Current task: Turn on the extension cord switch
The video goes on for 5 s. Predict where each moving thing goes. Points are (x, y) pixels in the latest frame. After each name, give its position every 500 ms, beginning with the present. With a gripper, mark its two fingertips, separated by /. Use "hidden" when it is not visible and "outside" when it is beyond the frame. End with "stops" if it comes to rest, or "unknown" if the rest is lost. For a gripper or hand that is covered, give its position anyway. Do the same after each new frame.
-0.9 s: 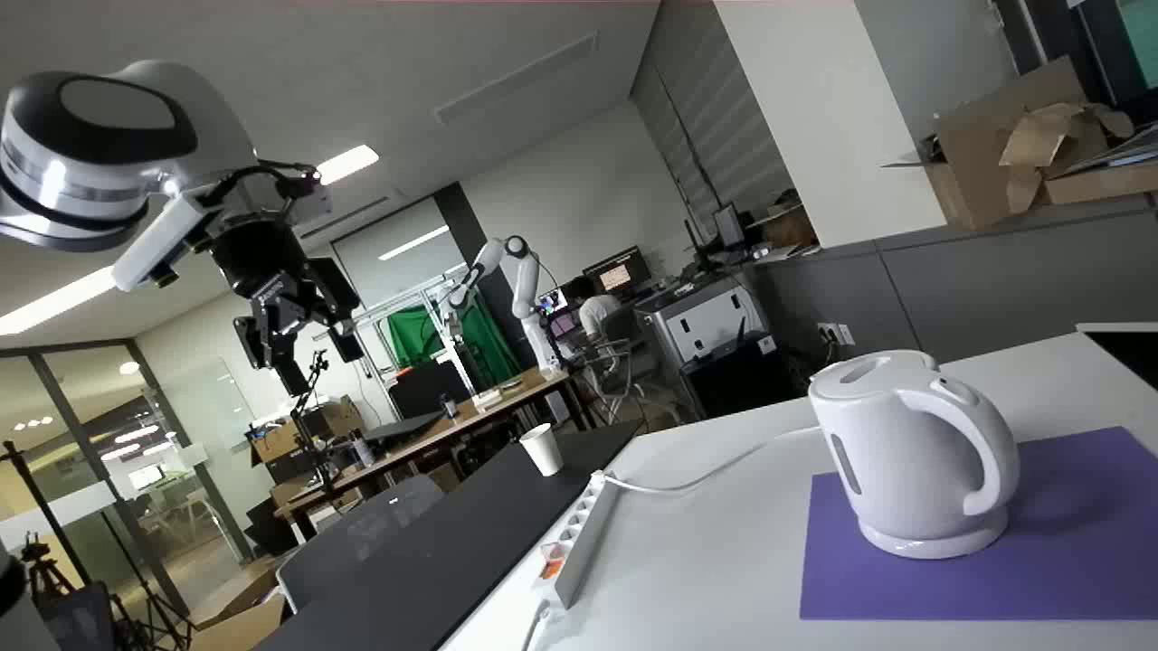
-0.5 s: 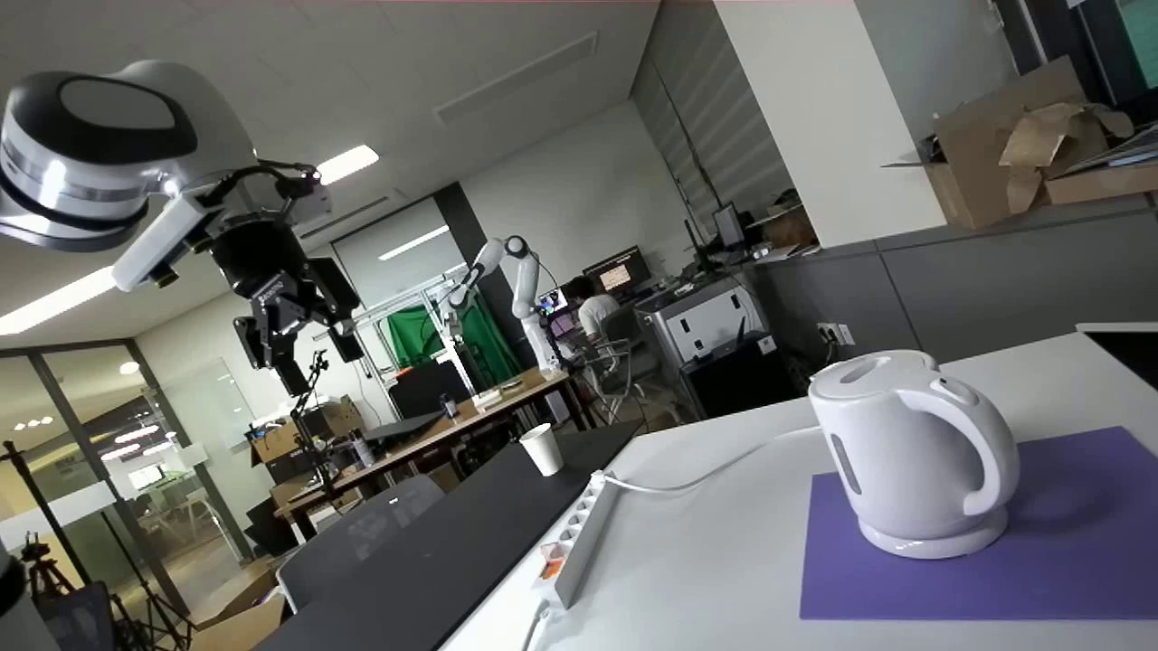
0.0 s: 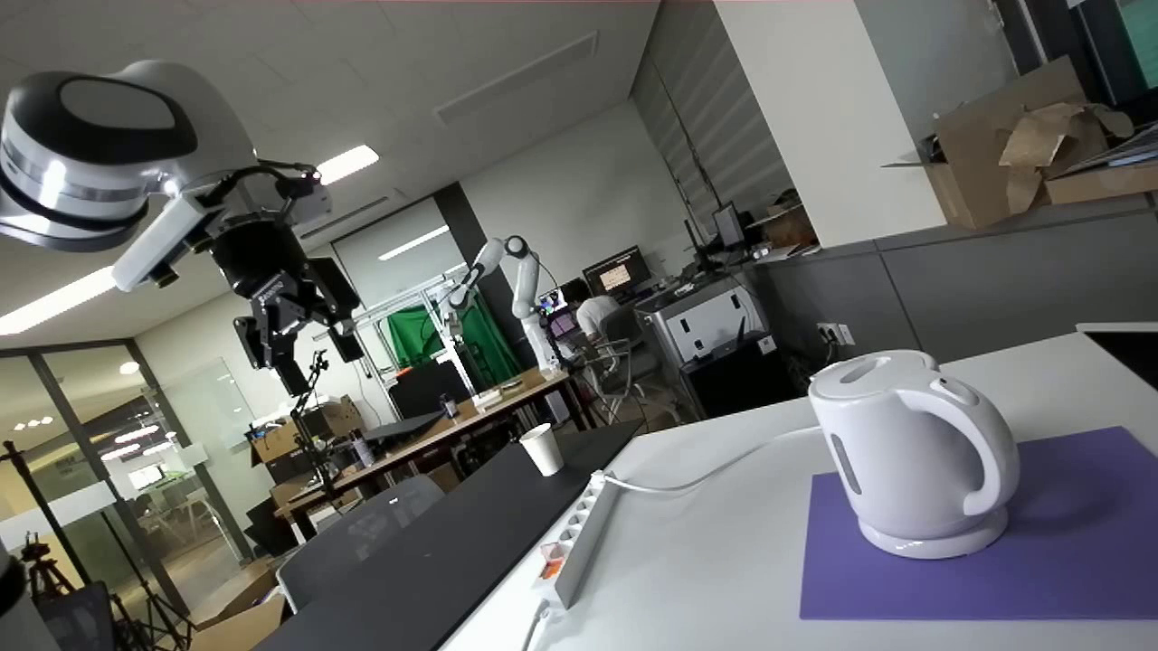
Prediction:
gripper: (356, 357)/(305, 390) (424, 340)/(376, 377) (499, 388)/(474, 405) (497, 430)/(496, 430) (489, 449)/(489, 449) (489, 448)/(489, 449) (495, 453)/(494, 453) (510, 493)/(510, 493) (521, 527)/(521, 528) (535, 547)/(535, 548) (543, 560)/(543, 560)

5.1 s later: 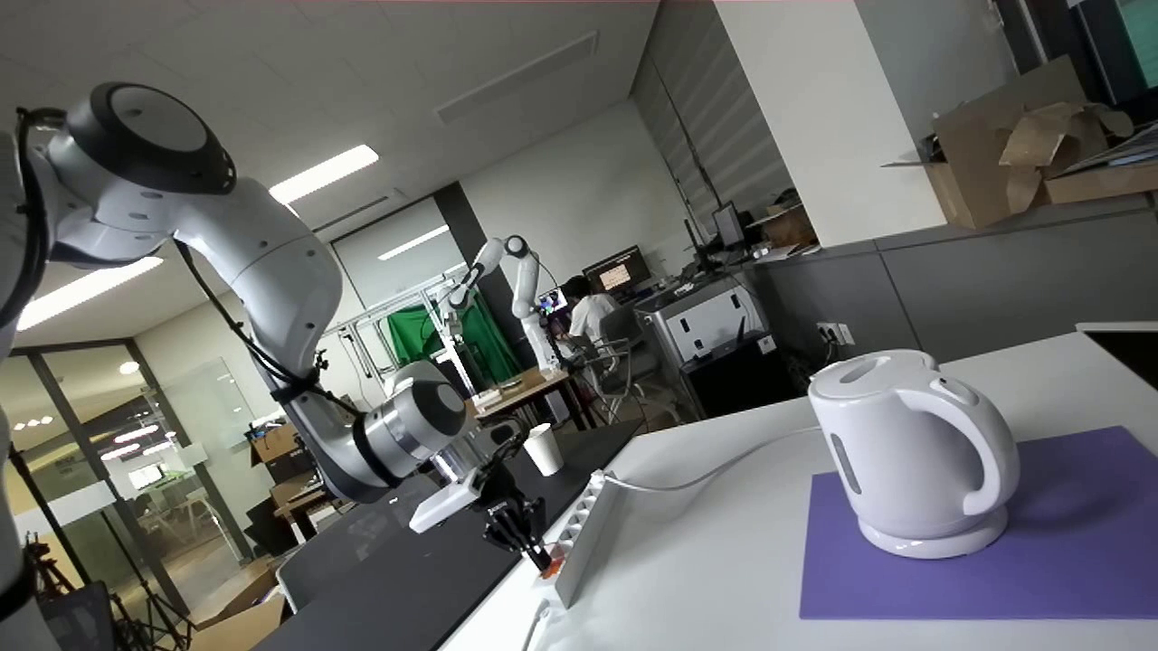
gripper: (545, 563)/(545, 563) (547, 570)/(546, 570) (554, 567)/(554, 567) (557, 566)/(557, 566) (571, 565)/(570, 565) (579, 567)/(579, 567) (583, 569)/(582, 569) (583, 569)/(583, 569) (563, 544)/(563, 544) (567, 485)/(566, 486) (579, 457)/(573, 460)

